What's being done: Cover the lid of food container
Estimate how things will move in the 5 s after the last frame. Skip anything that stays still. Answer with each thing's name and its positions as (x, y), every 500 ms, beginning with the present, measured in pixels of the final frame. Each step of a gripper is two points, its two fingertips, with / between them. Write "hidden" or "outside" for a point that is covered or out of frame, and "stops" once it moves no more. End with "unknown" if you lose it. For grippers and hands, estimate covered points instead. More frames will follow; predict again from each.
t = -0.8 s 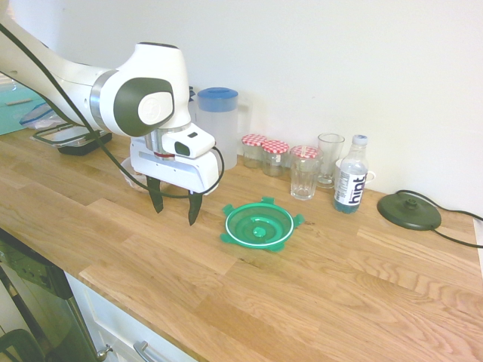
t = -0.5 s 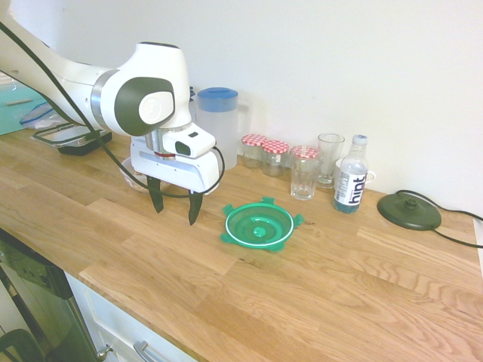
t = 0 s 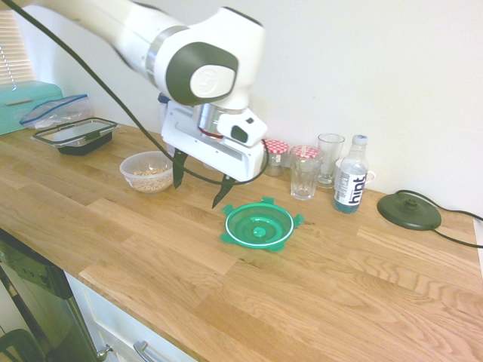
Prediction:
green plastic lid: (260, 225) (260, 225) (260, 225) (260, 225) (259, 225) (259, 225) (259, 225) (257, 224) (262, 218) (262, 179) (246, 157)
gripper: (214, 205)/(183, 188) (270, 223)/(240, 197) (297, 236)/(271, 208) (292, 244)/(270, 216) (278, 241)/(258, 212) (277, 247)/(258, 217) (276, 246)/(264, 229) (273, 244)/(269, 238) (277, 241)/(275, 239) (295, 180)/(295, 180) (257, 142)/(257, 142)

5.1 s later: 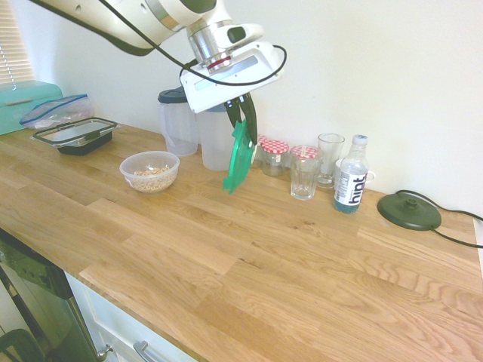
green plastic lid: (241, 155) (211, 145) (177, 138) (161, 136) (153, 140) (147, 144) (146, 147) (145, 148) (141, 152) (137, 156) (138, 162)
gripper: (255, 140)/(255, 140) (213, 124)/(213, 124) (172, 117)/(172, 117) (156, 115)/(156, 115) (143, 122)/(143, 122) (137, 124)/(137, 124) (135, 128)/(135, 128) (135, 128)/(135, 128) (128, 129)/(128, 133) (110, 138)/(110, 151) (99, 141)/(95, 166)

